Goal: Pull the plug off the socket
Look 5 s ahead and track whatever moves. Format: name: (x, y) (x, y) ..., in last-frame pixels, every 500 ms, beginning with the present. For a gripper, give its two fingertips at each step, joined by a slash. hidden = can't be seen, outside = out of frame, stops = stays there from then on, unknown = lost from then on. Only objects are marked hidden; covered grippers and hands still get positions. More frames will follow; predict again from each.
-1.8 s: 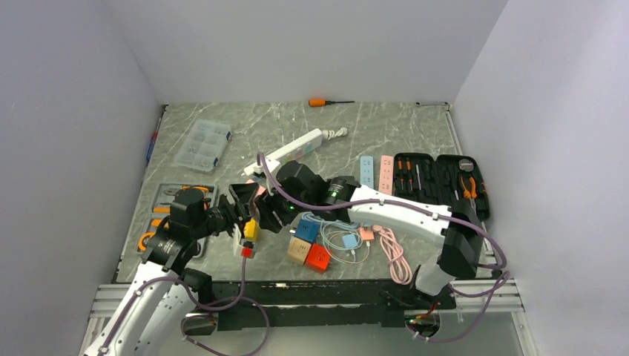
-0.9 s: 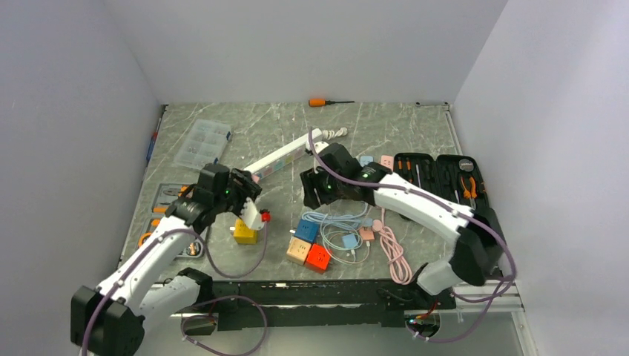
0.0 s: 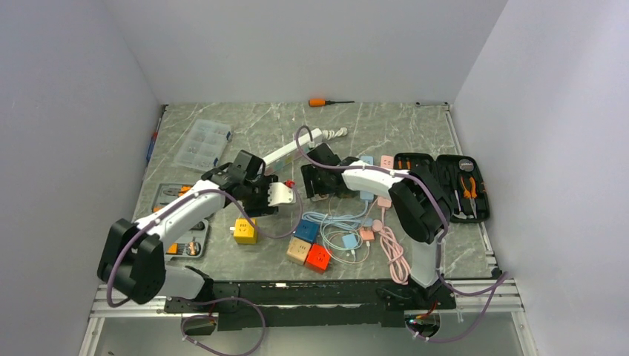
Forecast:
robot's left gripper: (264, 194)/(264, 213) (270, 199)/(271, 216) (262, 182)/(267, 206) (238, 168)/(250, 192) (232, 173)/(246, 197) (228, 176)/(242, 200) (227, 177)/(241, 201) (226, 179)/(240, 203) (224, 179)/(239, 203) stops
robot's right gripper: (309, 194)/(327, 191) (310, 175)/(336, 171) (306, 234)/(331, 219) (304, 260)/(327, 241) (294, 255)/(313, 237) (291, 254)/(312, 233) (319, 223)/(346, 209) (306, 249)/(318, 238) (296, 262)/(316, 242) (298, 263)/(318, 244) (301, 268)/(318, 250)

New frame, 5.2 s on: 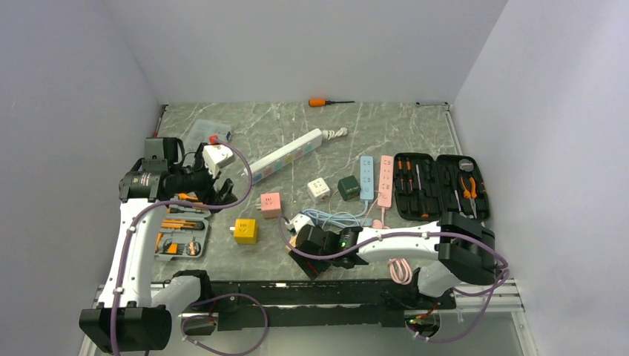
red cube socket: (313, 262) (294, 246) (296, 222) (290, 215) (280, 211) (275, 215) (271, 217) (272, 216) (276, 216) (279, 216) (284, 220)
beige cube socket: (298, 245) (278, 233) (281, 209) (274, 203) (263, 199) (257, 203) (253, 205) hidden hidden hidden hidden
robot's left gripper: (221, 174)/(237, 198) (220, 177)/(235, 203) (218, 174)/(230, 209) (240, 177)/(243, 215) (251, 195)/(247, 227) (260, 194)/(253, 223) (260, 195)/(255, 211) (261, 194)/(256, 211) (260, 194)/(256, 212) (267, 192)/(262, 208) (270, 195)/(263, 210)
robot's right gripper: (306, 270)/(320, 255) (291, 253)/(304, 239) (293, 228)/(306, 214) (289, 222)/(300, 209) (278, 219)/(287, 207) (271, 220)/(279, 208) (264, 227)/(271, 213) (260, 229)/(269, 213) (259, 228)/(266, 215) (266, 227)/(274, 214) (268, 232)/(277, 218)

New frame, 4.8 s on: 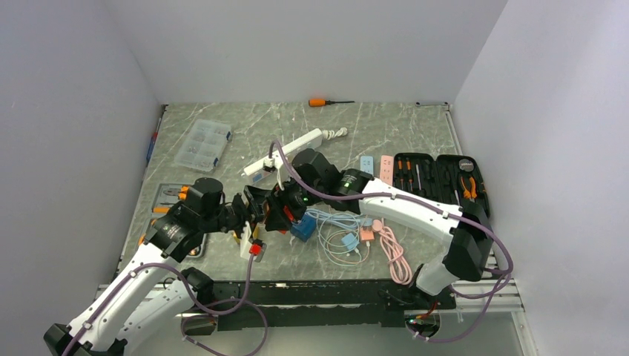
white cube socket: hidden hidden hidden (318, 189) (317, 187) (312, 178) (310, 173) stops
red cube socket: (281, 216) (293, 225) (312, 224) (334, 194) (333, 200) (330, 187) (329, 185) (324, 193) stops
robot's left gripper: (270, 192)/(264, 208) (257, 185)/(251, 201) (245, 177)/(242, 195) (254, 181)/(258, 200) (272, 226)/(274, 241) (273, 222)/(277, 237) (272, 211)/(279, 233) (257, 176)/(268, 199) (233, 184)/(249, 202) (187, 163)/(212, 165) (190, 179)/(217, 178)
robot's right gripper: (268, 229)/(277, 216) (288, 250)/(298, 237) (302, 247)/(313, 235) (323, 192)/(340, 189) (322, 204)/(339, 201) (319, 191)/(335, 188) (319, 190)/(335, 188) (309, 191)/(334, 186) (312, 168)/(340, 163) (380, 134)/(409, 142) (406, 150)/(433, 163)

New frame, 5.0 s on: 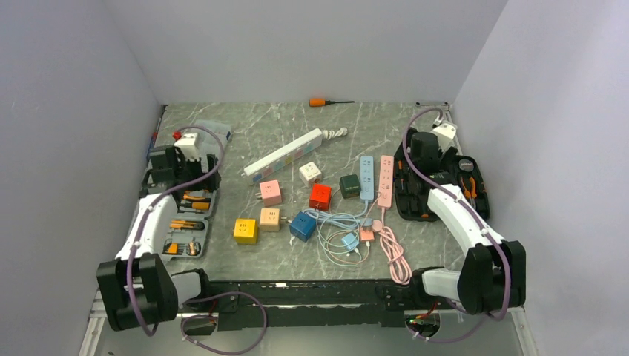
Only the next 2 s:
robot's right gripper: (408, 148)/(435, 162) (413, 174)/(439, 185) (414, 177)/(441, 187) (406, 169)/(434, 176) (407, 170)/(434, 177)

